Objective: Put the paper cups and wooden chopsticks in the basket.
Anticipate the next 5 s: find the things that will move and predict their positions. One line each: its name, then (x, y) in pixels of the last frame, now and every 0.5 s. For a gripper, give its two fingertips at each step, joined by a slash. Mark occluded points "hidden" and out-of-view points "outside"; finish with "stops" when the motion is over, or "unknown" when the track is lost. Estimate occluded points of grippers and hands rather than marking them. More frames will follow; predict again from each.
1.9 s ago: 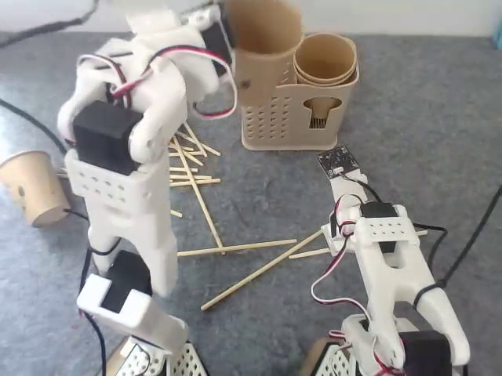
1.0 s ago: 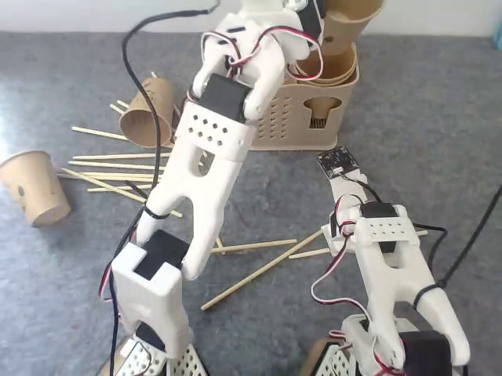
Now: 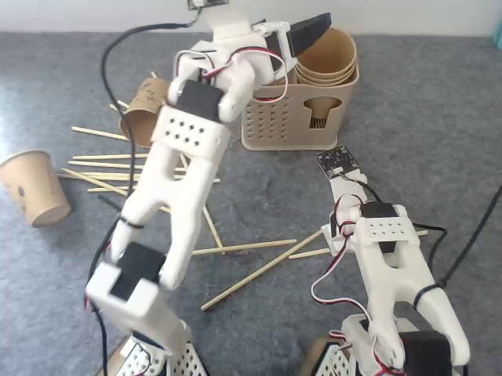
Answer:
brown paper cup: (35, 188) (35, 188) (35, 188) (35, 188) (30, 197) (20, 217) (18, 221) (19, 223) (18, 228) (20, 239) (28, 263)
left gripper: (265, 25)/(329, 17) (45, 23)/(111, 3) (3, 92)/(54, 70) (12, 143)/(53, 126) (24, 169)/(38, 159) (9, 180)/(22, 171) (11, 189)/(30, 179) (8, 196)/(34, 183) (1, 193)/(19, 181) (1, 210)/(6, 201) (12, 229)/(29, 221)

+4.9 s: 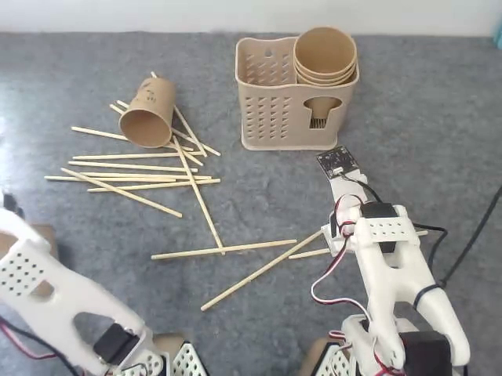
brown paper cup: (27, 260) (32, 274) (38, 285) (42, 285) (41, 284) (39, 277) (35, 246) (55, 208) (71, 190) stops
left gripper: (6, 227)/(23, 219) (34, 236)/(56, 230) (50, 240)/(79, 235) (27, 231)/(66, 221) outside outside (26, 292)/(40, 285) (63, 244)/(76, 236) (71, 205)/(86, 196) (38, 169)/(60, 158) (33, 176)/(48, 165)

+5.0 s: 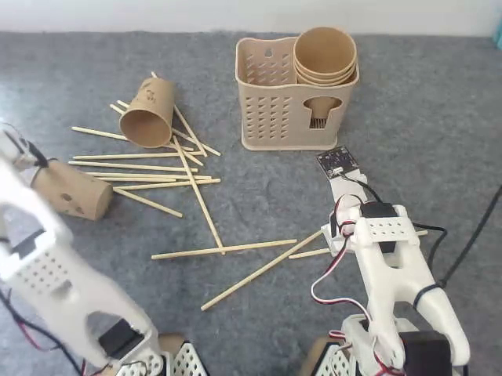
brown paper cup: (72, 190) (73, 193) (83, 197) (93, 209) (99, 226) (99, 237) (104, 237) (112, 206) (144, 161) (215, 101) (286, 40)
left gripper: (33, 176)/(48, 165) (35, 174)/(49, 164) (53, 177)/(67, 165) (78, 196)/(96, 185) (85, 240)/(104, 233) (72, 244)/(84, 238) (72, 238)/(79, 234) (84, 203)/(93, 199) (118, 157)/(128, 153) (187, 100)/(195, 96) (255, 43)/(263, 40)

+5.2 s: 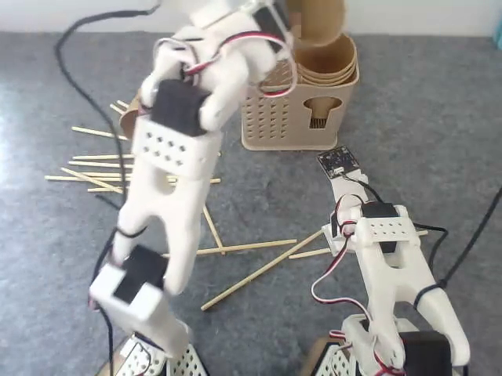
brown paper cup: (314, 16) (266, 161) (271, 223) (275, 231) stops
brown paper cup: (149, 113) (149, 113) (149, 113) (149, 113) (149, 113) (154, 112) (156, 111) (162, 108) stops
left gripper: (282, 20)/(290, 17) (276, 20)/(284, 16) (168, 62)/(178, 56) (141, 99)/(153, 91) (141, 132)/(154, 123) (147, 121)/(159, 112) (147, 113)/(159, 105) (151, 116)/(162, 108) (139, 132)/(151, 124) (128, 147)/(140, 139) (114, 147)/(125, 141)
right gripper: (347, 227)/(337, 230) (347, 227)/(337, 230) (347, 227)/(337, 230) (347, 227)/(337, 230) (347, 227)/(337, 230) (347, 227)/(337, 230) (347, 227)/(337, 230) (347, 227)/(337, 230) (340, 217)/(330, 220) (334, 206)/(323, 209) (316, 200)/(306, 203)

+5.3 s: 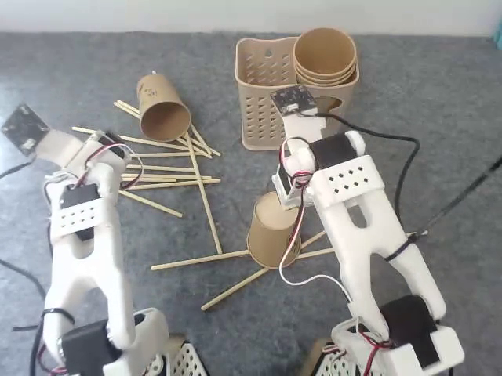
brown paper cup: (275, 231) (275, 231) (302, 222) (332, 218) (338, 218) (352, 213) (370, 204) (390, 189) (403, 153) (387, 72) (363, 26)
right gripper: (301, 197)/(291, 201) (296, 204)/(286, 207) (344, 200)/(333, 202) (367, 200)/(357, 202) (331, 214)/(321, 218) (341, 210)/(332, 213) (371, 199)/(361, 201) (407, 188)/(398, 188) (431, 156)/(422, 154) (419, 76)/(410, 75) (394, 26)/(384, 25)

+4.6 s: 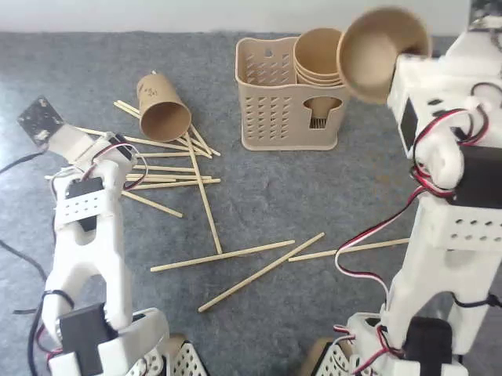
brown paper cup: (383, 56) (358, 19) (343, 31) (338, 37) (340, 41) (340, 41) (340, 41) (340, 41) (327, 46) (324, 53) (324, 55)
left gripper: (111, 142)/(122, 137) (111, 142)/(122, 137) (111, 142)/(122, 137) (111, 142)/(122, 137) (111, 142)/(122, 137) (111, 142)/(122, 137) (111, 142)/(122, 137) (111, 141)/(122, 136) (111, 141)/(122, 136) (115, 140)/(125, 135) (129, 132)/(139, 127)
right gripper: (416, 60)/(406, 58) (388, 18)/(379, 17) (375, 31)/(366, 30) (379, 39)/(367, 38) (394, 44)/(378, 43) (402, 96)/(390, 95) (387, 111)/(376, 110) (381, 66)/(370, 63) (377, 42)/(366, 39) (390, 68)/(378, 65) (419, 143)/(408, 141)

